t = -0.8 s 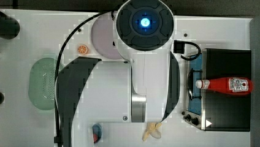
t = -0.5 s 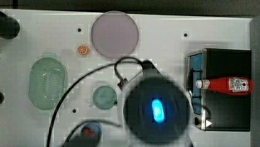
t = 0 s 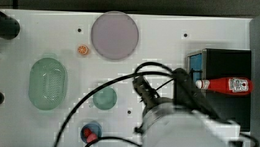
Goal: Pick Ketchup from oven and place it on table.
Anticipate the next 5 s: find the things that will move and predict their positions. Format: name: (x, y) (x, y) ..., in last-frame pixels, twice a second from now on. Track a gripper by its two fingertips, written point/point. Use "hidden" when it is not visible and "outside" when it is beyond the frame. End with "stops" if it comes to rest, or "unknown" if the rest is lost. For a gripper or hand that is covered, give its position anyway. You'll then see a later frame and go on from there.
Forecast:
red ketchup bottle: (226, 86) (226, 86) (226, 86) (226, 86) (226, 86) (228, 85) (235, 79) (237, 74) (232, 71) hidden hidden
gripper: (165, 114)/(145, 86) (210, 101)/(203, 74) (241, 106)/(240, 82) (248, 100)/(249, 78) (237, 95)/(239, 73) (233, 98)/(235, 81) (240, 93)/(243, 78) (246, 86)/(246, 68) (231, 73)/(225, 53) (156, 62)/(145, 46) (129, 78)/(119, 67)

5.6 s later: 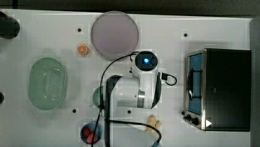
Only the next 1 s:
gripper: (146, 89)/(138, 78) (144, 94)/(134, 81) (141, 80)/(128, 63)

